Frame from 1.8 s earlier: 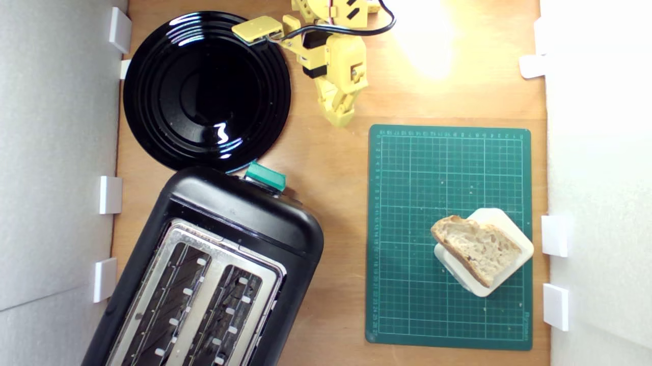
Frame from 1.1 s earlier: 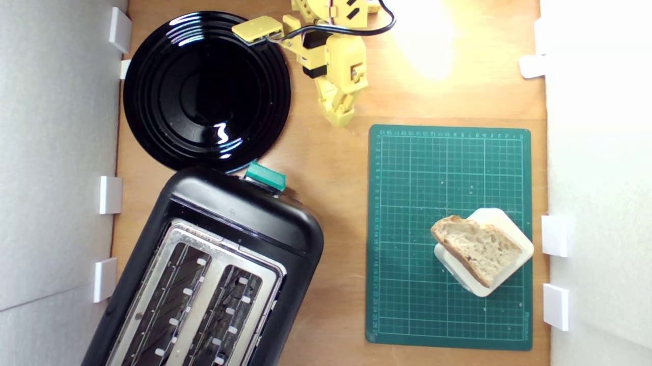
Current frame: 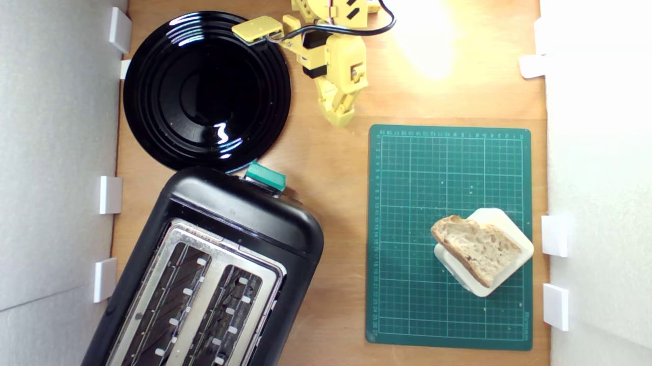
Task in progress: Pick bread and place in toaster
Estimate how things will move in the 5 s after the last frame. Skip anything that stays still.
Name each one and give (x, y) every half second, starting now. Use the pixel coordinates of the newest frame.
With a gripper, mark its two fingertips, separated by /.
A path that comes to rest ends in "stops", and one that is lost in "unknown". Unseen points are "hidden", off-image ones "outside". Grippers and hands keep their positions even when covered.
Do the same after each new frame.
robot's right gripper: (334, 120)/(334, 119) (334, 120)/(334, 119) (334, 120)/(334, 119) (334, 120)/(334, 119) (335, 120)/(334, 119) (335, 120)/(334, 119) (335, 146)/(335, 145) (359, 154)/(358, 153) (384, 153)/(384, 153) (395, 151)/(394, 151) (391, 151)/(390, 151)

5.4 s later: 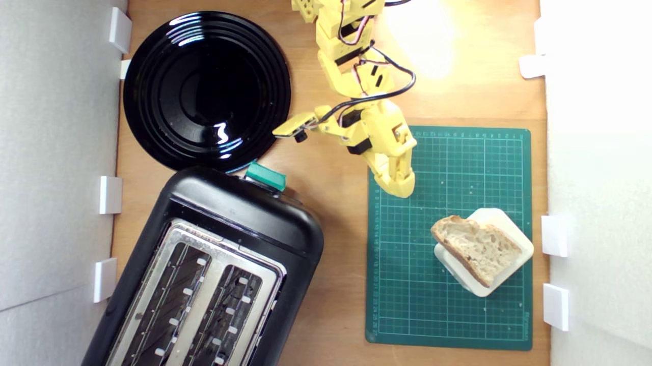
robot's right gripper: (397, 167)/(396, 167) (405, 176)/(404, 176) (408, 171)/(406, 171) (406, 171)/(405, 171) (408, 179)/(406, 179) (423, 187)/(418, 187) (435, 197)/(422, 198) (449, 200)/(431, 202) (458, 208)/(439, 212) (457, 217)/(439, 221) (461, 222)/(443, 226)

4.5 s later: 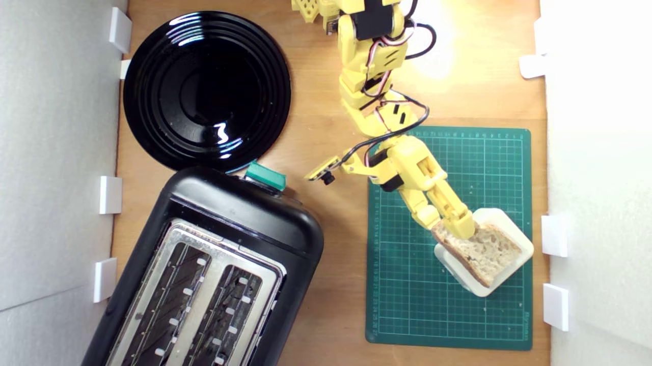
slice of bread: (476, 248) (476, 248) (477, 249) (479, 250) (486, 258) (492, 276) (496, 299) (471, 297) (448, 270) (383, 254) (315, 242)
robot's right gripper: (457, 217)/(439, 221) (461, 222)/(443, 226) (458, 221)/(443, 225) (449, 216)/(442, 218) (448, 215)/(441, 217) (471, 232)/(463, 239) (465, 272)/(451, 276) (458, 270)/(434, 274) (449, 235)/(414, 248) (390, 235)/(355, 237) (329, 234)/(294, 229)

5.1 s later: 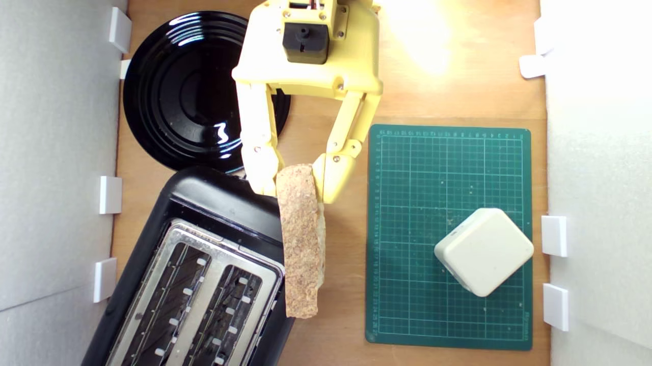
slice of bread: (302, 240) (272, 229) (224, 217) (195, 206) (186, 205) (177, 210) (172, 218) (173, 230) (166, 238) (172, 257) (171, 262)
robot's right gripper: (320, 230)/(285, 225) (289, 210)/(256, 201) (240, 212)/(209, 199) (201, 198)/(173, 181) (195, 189)/(168, 170) (192, 198)/(165, 178) (179, 208)/(154, 187) (179, 223)/(155, 203) (173, 234)/(148, 213) (178, 255)/(152, 235) (180, 264)/(156, 244)

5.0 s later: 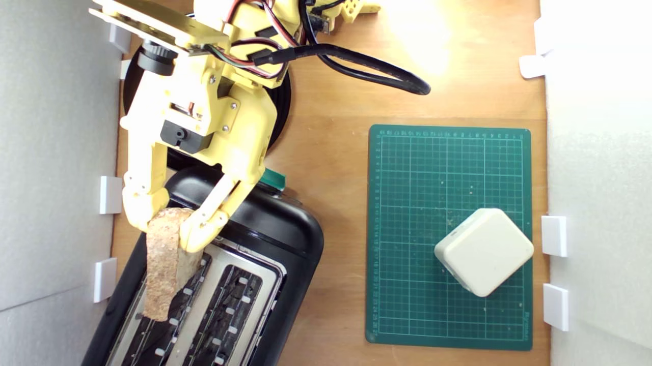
slice of bread: (171, 262) (170, 270) (172, 277) (174, 283) (175, 288) (174, 292) (171, 293) (170, 293) (177, 293) (179, 292) (174, 290)
robot's right gripper: (180, 264)/(156, 244) (179, 273)/(156, 253) (175, 279)/(153, 259) (176, 284)/(155, 265) (188, 285)/(169, 267) (194, 286)/(175, 269) (197, 295)/(167, 268) (204, 299)/(173, 271) (231, 308)/(197, 283) (224, 305)/(187, 280) (182, 293)/(144, 263)

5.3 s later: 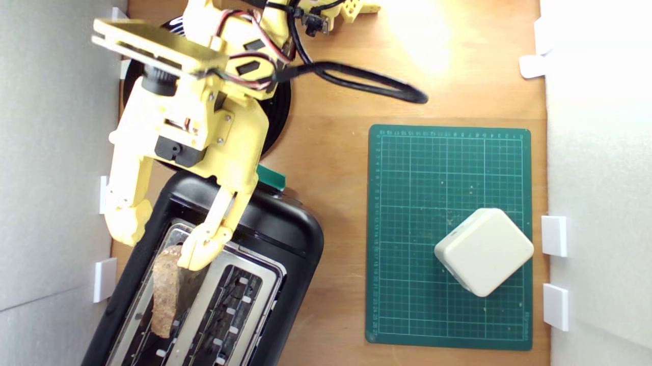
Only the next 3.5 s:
robot's right gripper: (182, 292)/(140, 261) (209, 276)/(163, 243) (295, 226)/(250, 201) (355, 177)/(315, 161) (369, 147)/(335, 136) (362, 143)/(333, 133) (349, 127)/(340, 123) (343, 126)/(338, 122)

